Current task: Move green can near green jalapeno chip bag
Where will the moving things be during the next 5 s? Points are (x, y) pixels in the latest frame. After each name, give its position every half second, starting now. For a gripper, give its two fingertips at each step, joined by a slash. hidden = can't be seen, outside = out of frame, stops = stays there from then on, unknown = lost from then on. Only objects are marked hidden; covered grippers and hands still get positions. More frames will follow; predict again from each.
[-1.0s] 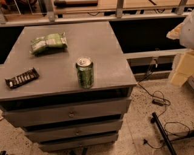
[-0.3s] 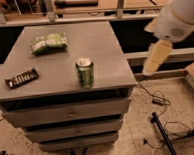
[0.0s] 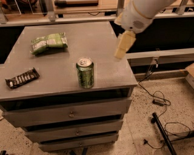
green soda can: (85, 73) (85, 73) (85, 73) (85, 73) (85, 73) (85, 73) (85, 73) (84, 73) (84, 73) (86, 66) (92, 44)
robot gripper: (117, 60)/(115, 22) (117, 60)/(115, 23) (114, 66)/(111, 30) (98, 76)/(90, 37) (90, 80)/(81, 39) (91, 87)/(85, 47) (88, 85)/(84, 53) (83, 80)/(82, 58) (81, 78)/(81, 60) (83, 70)/(83, 52) (88, 47)/(92, 30)

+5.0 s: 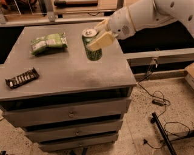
green soda can: (92, 44) (97, 30) (95, 25) (89, 26) (82, 28) (75, 31) (74, 32) (75, 33) (75, 33) (75, 35) (74, 36)
robot gripper: (88, 47)/(92, 30) (92, 33)/(96, 16) (90, 27)/(95, 12) (84, 27)/(90, 13) (77, 28)/(82, 17) (69, 30)/(75, 21) (68, 31)/(73, 23) (69, 32)/(74, 24) (69, 32)/(75, 24) (69, 35)/(75, 24) (69, 38)/(75, 24)

